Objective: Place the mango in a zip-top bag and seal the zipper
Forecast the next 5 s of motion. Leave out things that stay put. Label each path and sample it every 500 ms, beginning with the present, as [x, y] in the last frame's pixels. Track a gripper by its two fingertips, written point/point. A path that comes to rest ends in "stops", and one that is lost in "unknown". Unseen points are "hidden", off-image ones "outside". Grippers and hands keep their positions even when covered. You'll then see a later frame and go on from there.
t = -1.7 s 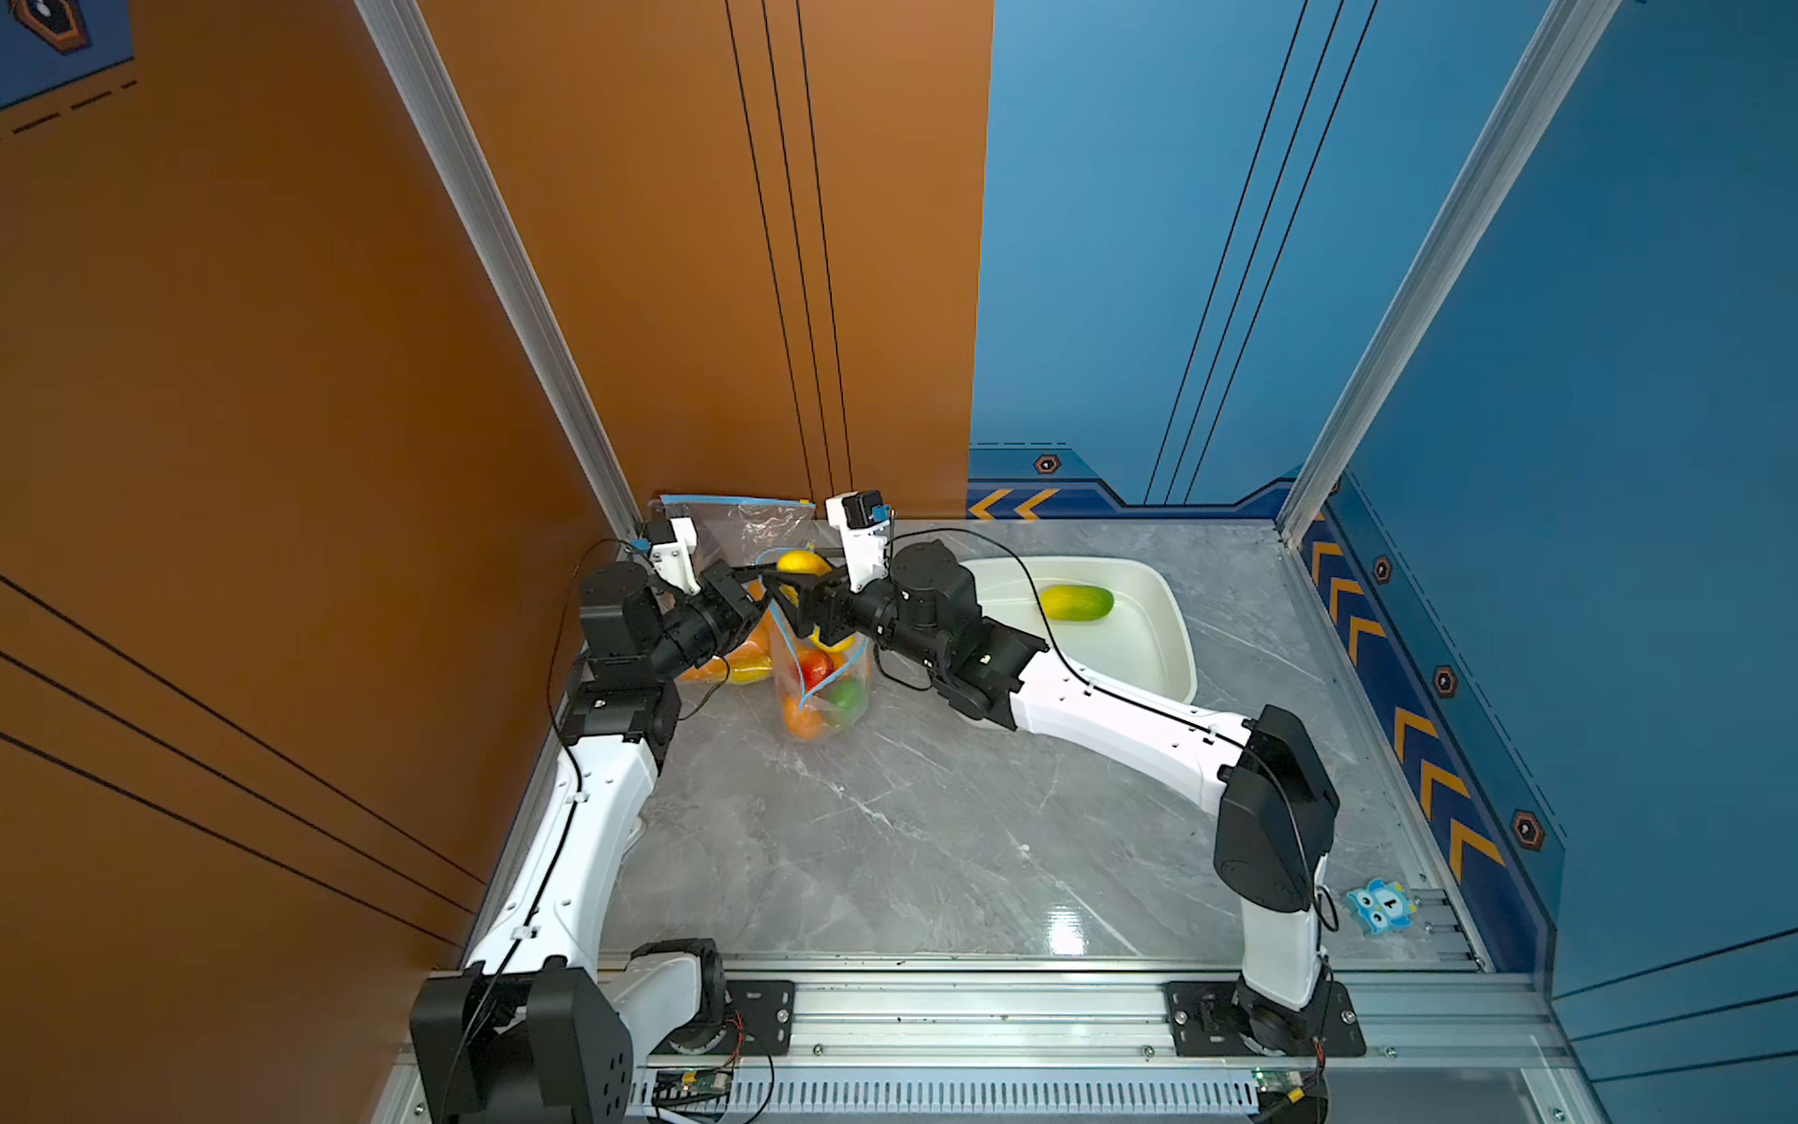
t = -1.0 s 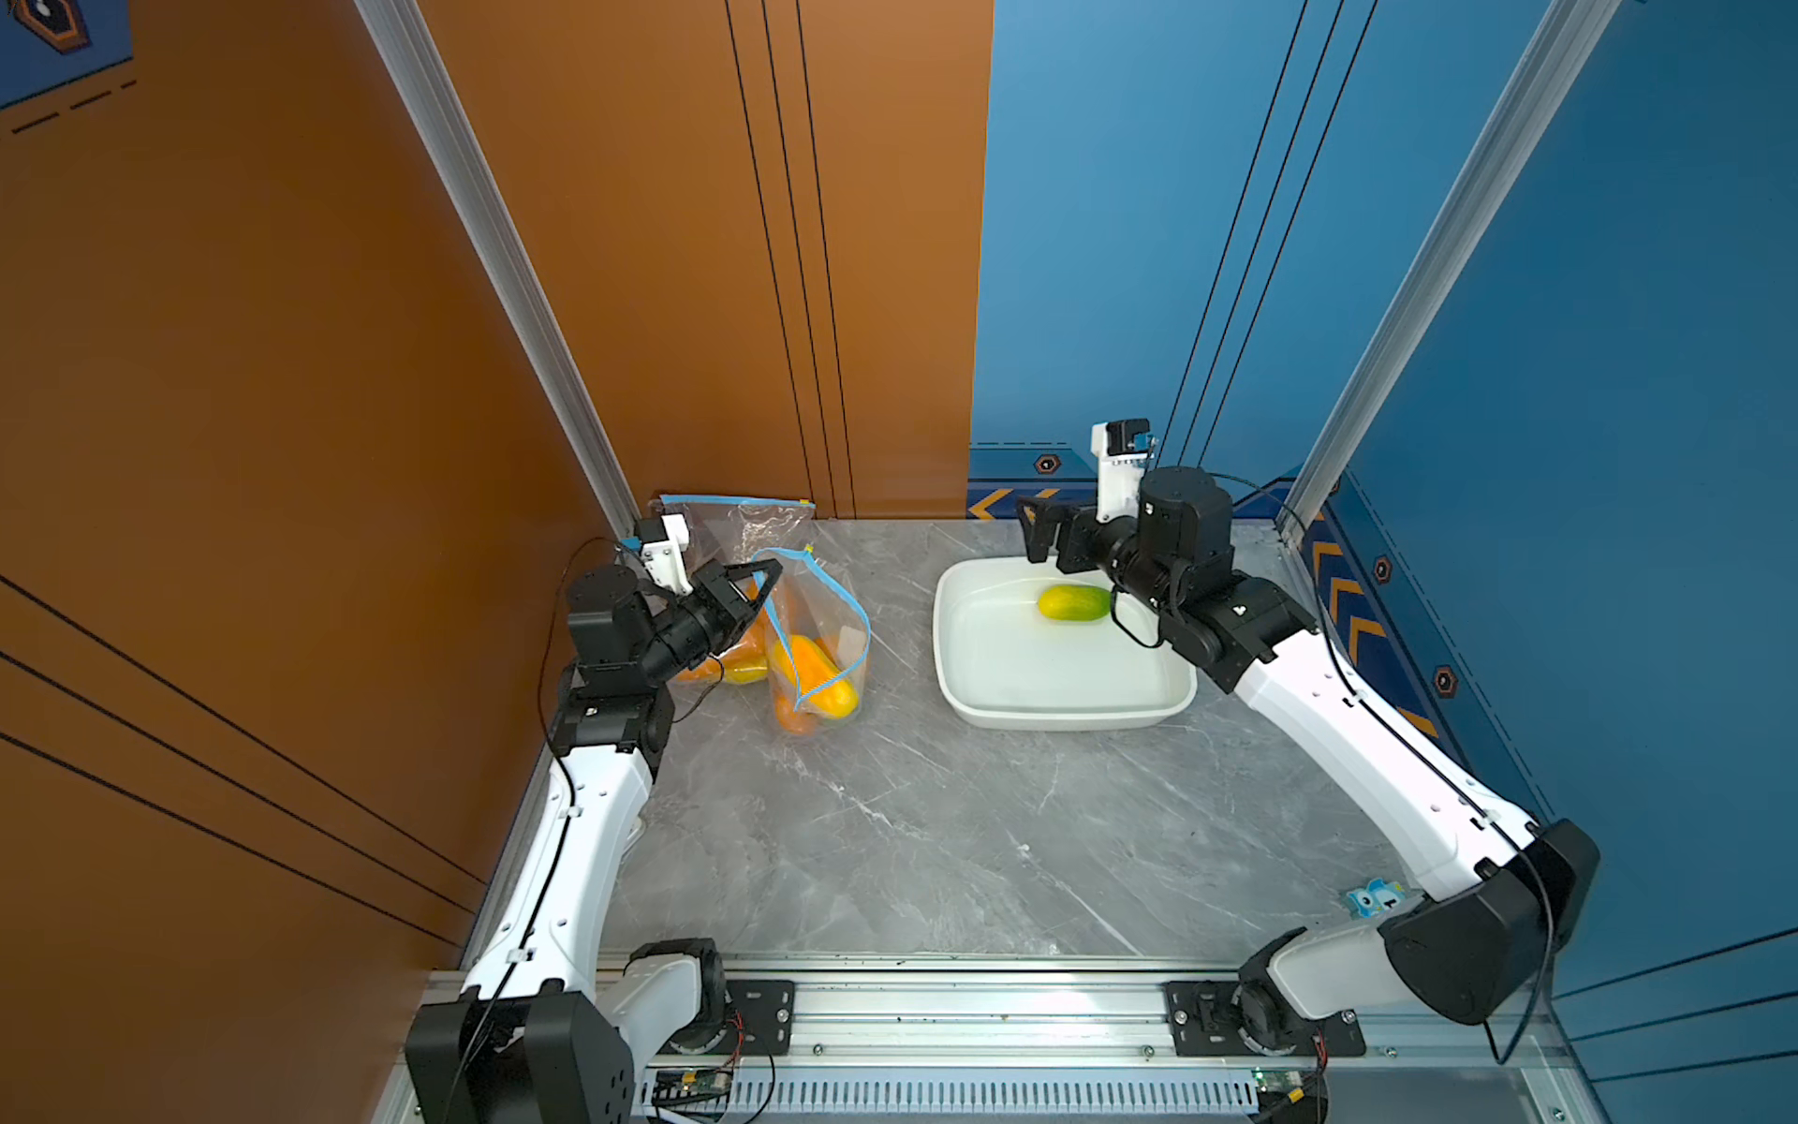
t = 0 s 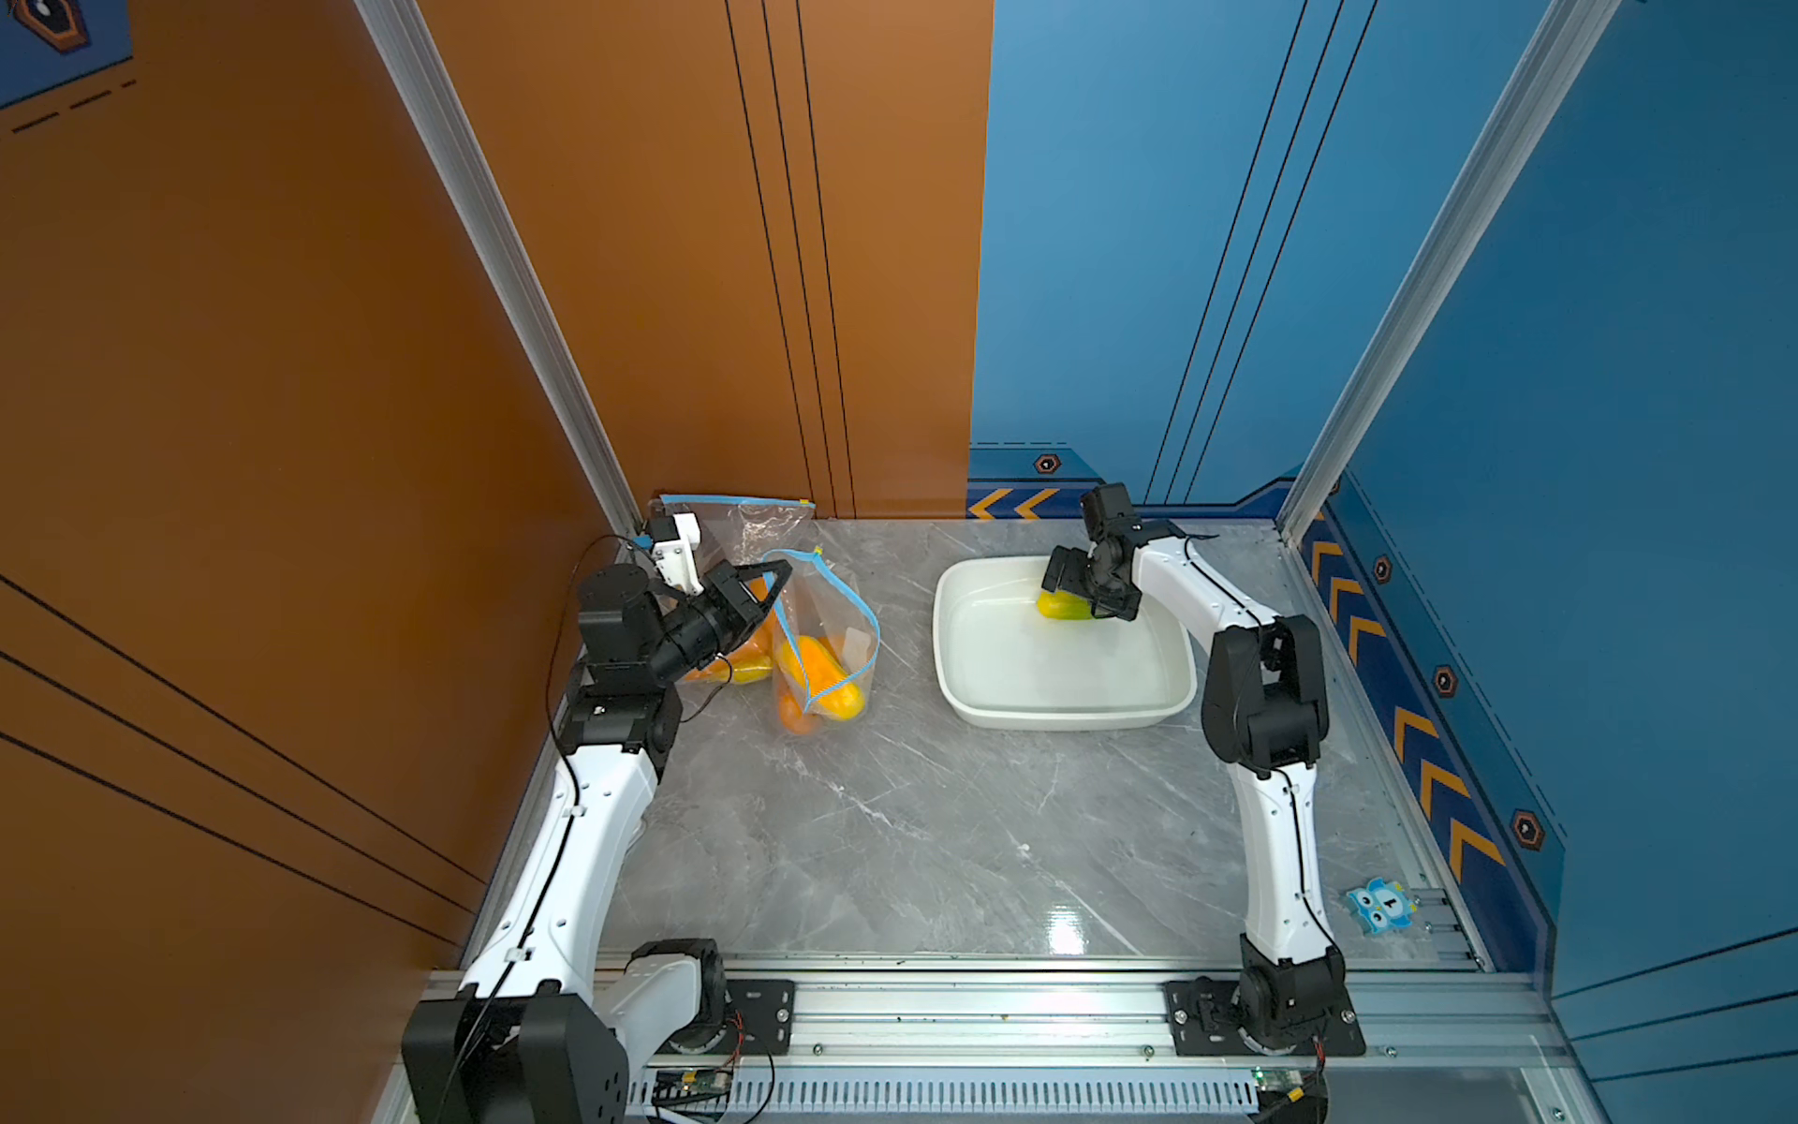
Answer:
green-yellow mango: [1068, 601] [1047, 611] [1025, 620] [995, 567] [907, 548] [826, 594] [832, 635] [840, 629] [843, 624] [904, 631] [922, 634]
yellow mango: [826, 683] [826, 683] [826, 683] [826, 683] [826, 683] [826, 683] [829, 686] [834, 688] [846, 680] [906, 685] [919, 689]
clear zip-top bag with blue zipper: [823, 646] [823, 646] [823, 646] [823, 646] [823, 646] [823, 648] [823, 649] [829, 641] [834, 632] [895, 639] [911, 642]
orange mango: [795, 708] [795, 708] [795, 708] [795, 708] [795, 708] [795, 708] [795, 708] [795, 700] [801, 688] [857, 649] [870, 638]
red-yellow mango: hidden hidden hidden hidden hidden hidden hidden [804, 666] [809, 660] [863, 674] [875, 676]
robot's left gripper: [788, 566]/[788, 565] [788, 566]/[788, 566] [787, 566]/[788, 565] [789, 566]/[790, 566] [789, 566]/[790, 566] [790, 568]/[791, 567] [790, 568]/[790, 567] [801, 562]/[801, 561] [808, 563]/[809, 563] [832, 601]/[863, 586] [834, 585]/[877, 626]
robot's right gripper: [1051, 584]/[1107, 606] [1023, 586]/[1071, 606] [1002, 605]/[1052, 617] [1001, 604]/[1028, 609] [873, 495]/[898, 490] [798, 576]/[821, 564] [799, 596]/[841, 568] [860, 594]/[901, 582] [872, 598]/[873, 598] [921, 560]/[922, 559] [960, 559]/[961, 559]

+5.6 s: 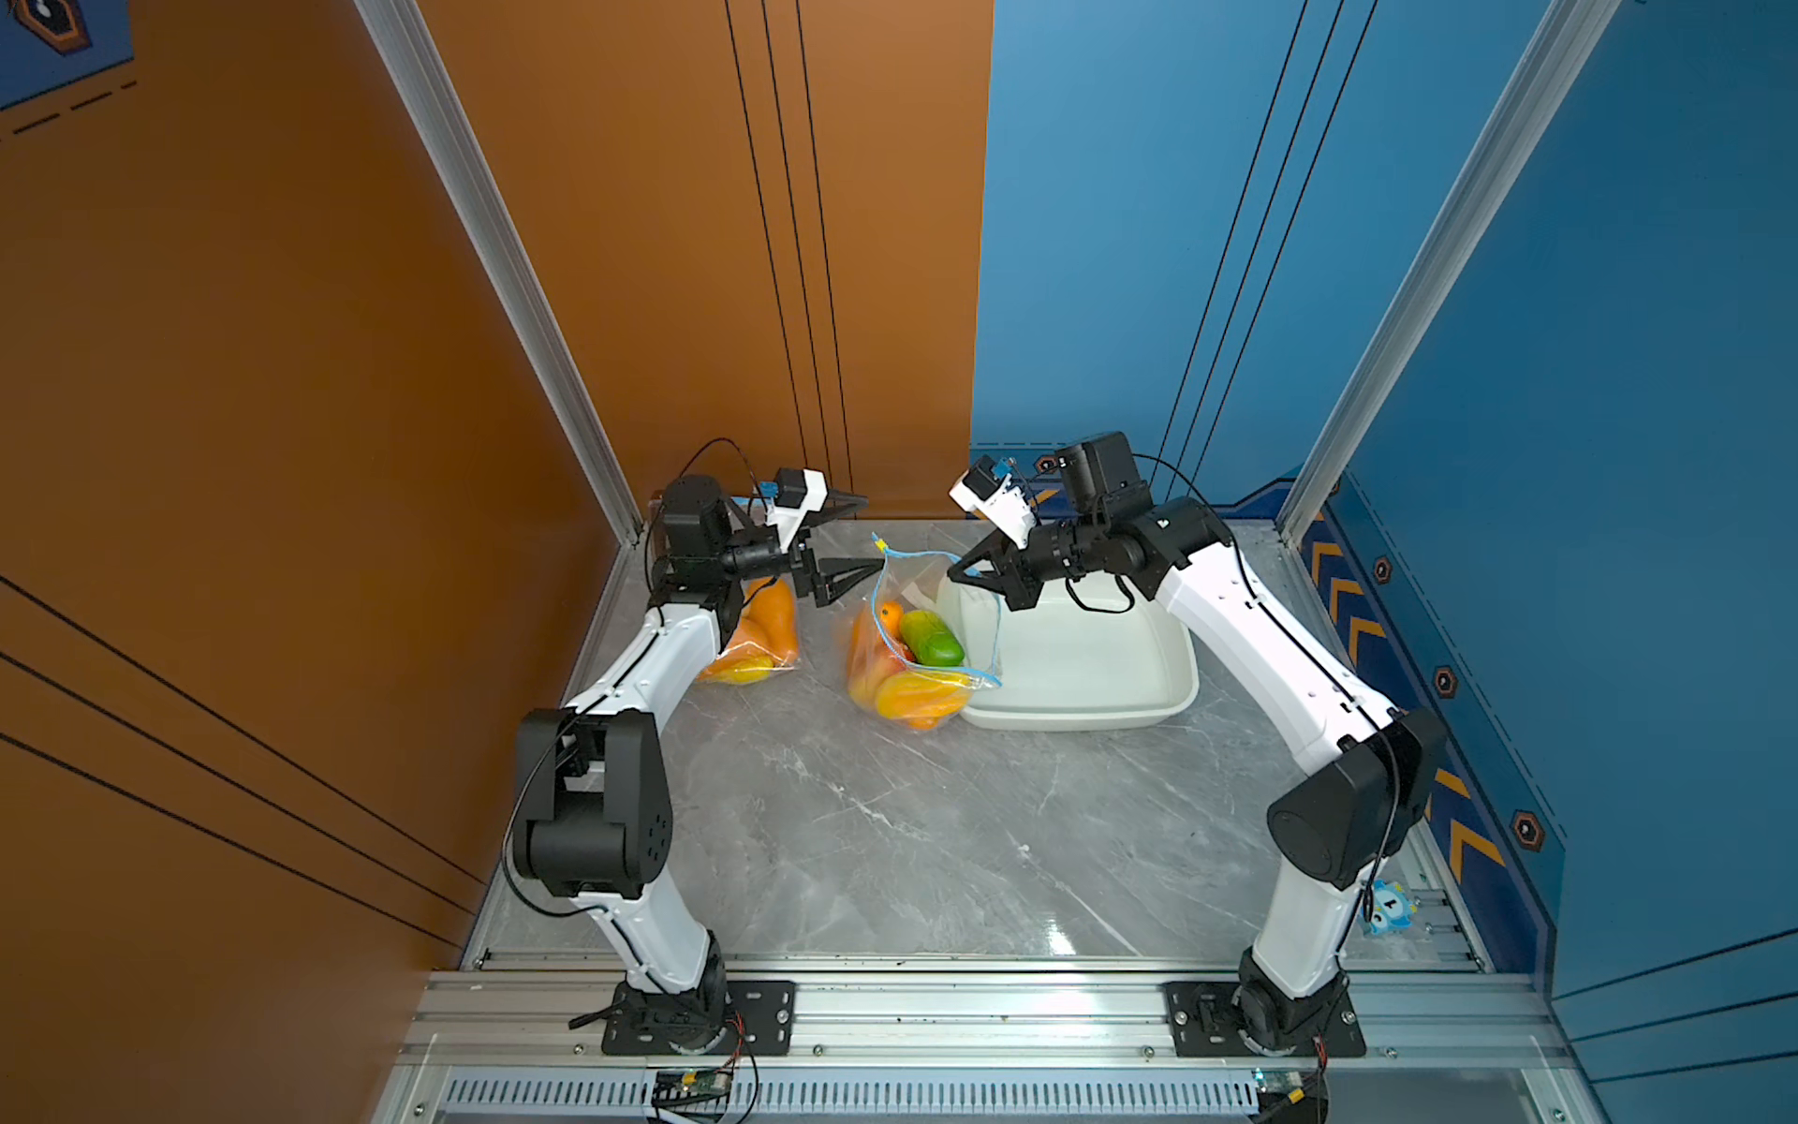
green-yellow mango: [930, 638] [935, 640] [938, 643] [914, 652] [887, 661] [888, 662] [893, 660] stops
clear zip-top bag with blue zipper: [916, 643] [921, 645] [924, 654] [908, 673] [891, 693] [888, 698] [888, 700] [888, 699] [891, 694] [901, 682] [895, 674]
orange mango: [874, 635] [870, 642] [863, 654] [856, 697] [850, 741] [846, 746] [842, 742] [839, 740] [834, 727] stops
red-yellow mango: [877, 674] [882, 681] [883, 690] [889, 708] [897, 727] [898, 732] [896, 733] [892, 733] [886, 729] stops
robot's left gripper: [869, 502]/[884, 562] [888, 553]/[888, 560] [868, 564]/[868, 566] [863, 595]/[864, 596] [863, 603]/[864, 604] [867, 614]/[868, 615] [873, 618]/[873, 619] [872, 617]/[873, 619] [864, 609]/[864, 610] [847, 598]/[848, 599] [833, 588]/[833, 589]
robot's right gripper: [951, 574]/[952, 573] [958, 565]/[959, 563] [910, 588]/[947, 541] [899, 601]/[928, 561] [896, 626]/[907, 587] [883, 609]/[884, 574] [877, 615]/[875, 596] [877, 614]/[876, 608] [894, 612]/[894, 606] [979, 612]/[981, 607] [1027, 606]/[1030, 600]

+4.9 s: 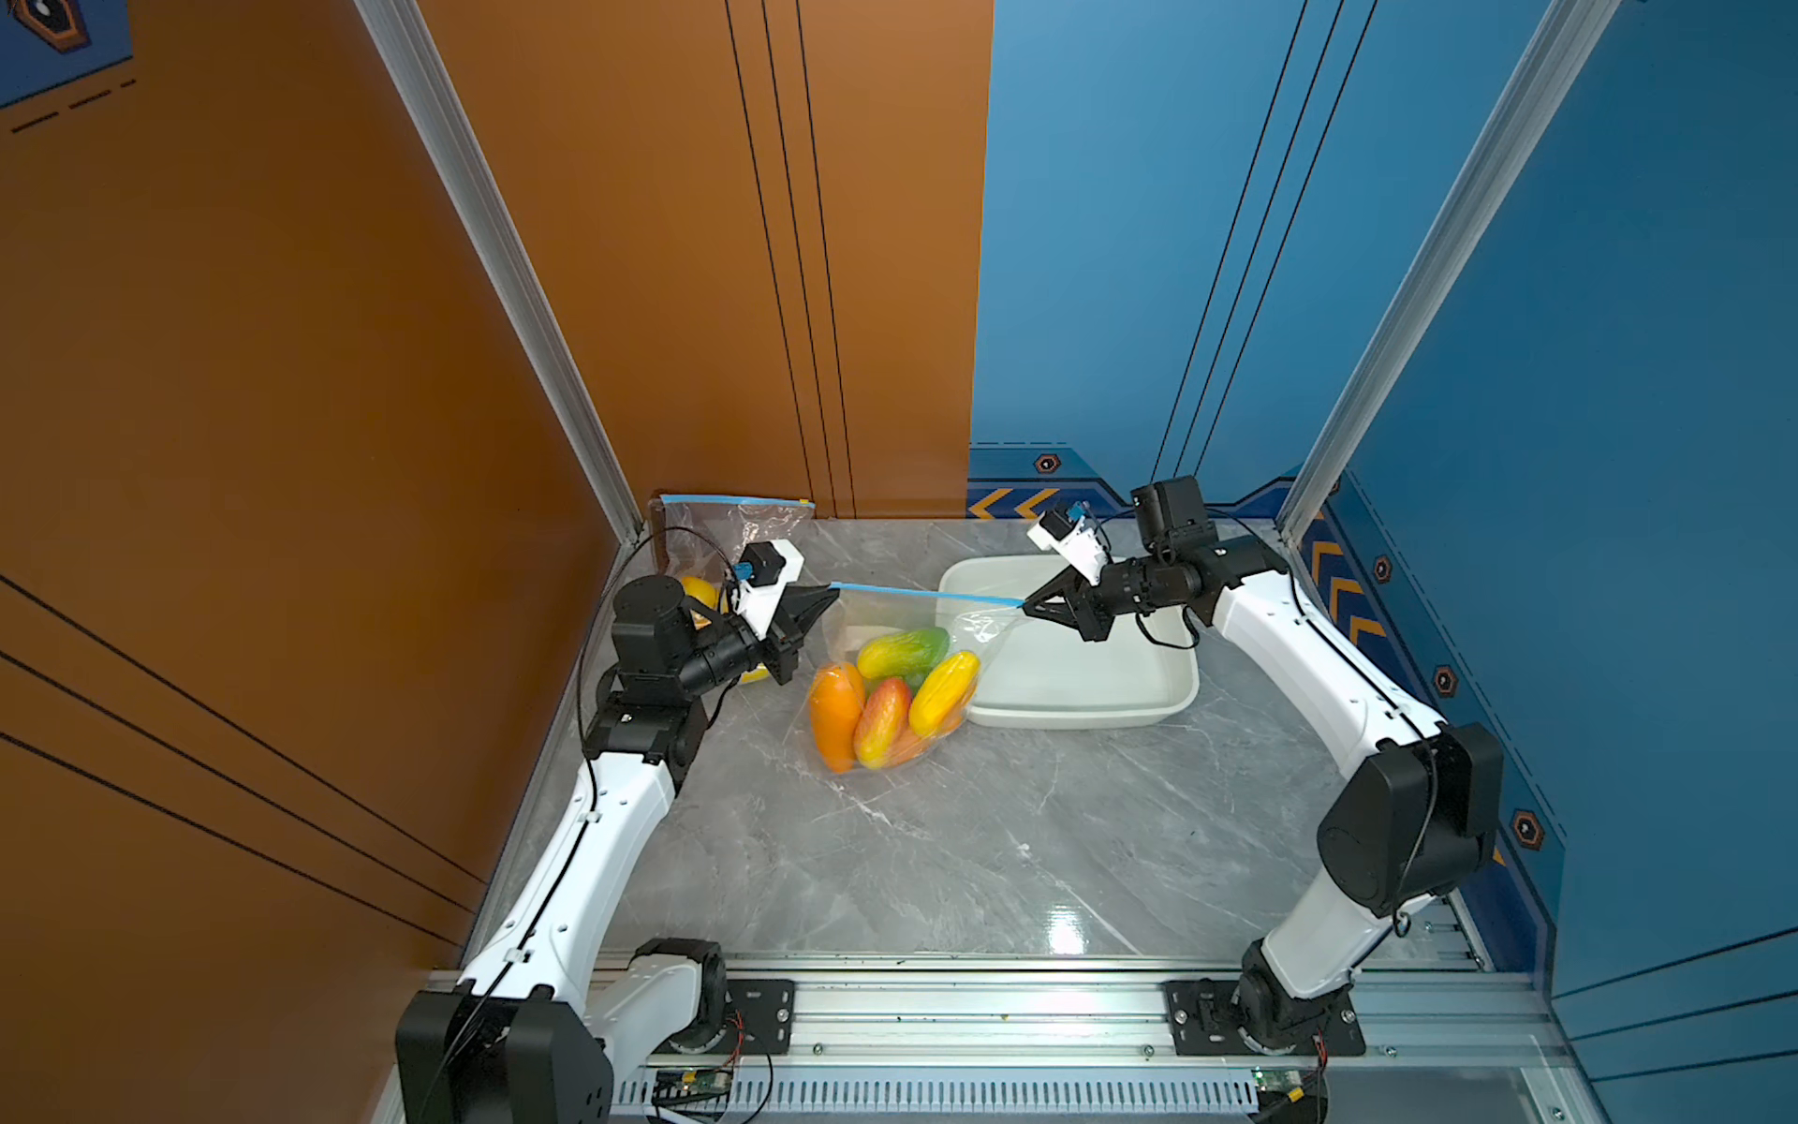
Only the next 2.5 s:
yellow mango: [944, 694] [919, 674] [885, 629] stops
clear zip-top bag with blue zipper: [899, 677] [879, 663] [854, 663] stops
red-yellow mango: [879, 722] [863, 708] [851, 663] stops
robot's left gripper: [834, 590]/[834, 590] [794, 571]/[795, 572] [710, 587]/[782, 590] [646, 754]/[719, 732] [665, 696]/[733, 685] [718, 687]/[782, 689]
robot's right gripper: [1028, 609]/[1030, 605] [996, 675]/[1036, 623] [1045, 681]/[1105, 649] [1209, 698]/[1288, 713] [1198, 696]/[1272, 708] [1168, 682]/[1238, 688]

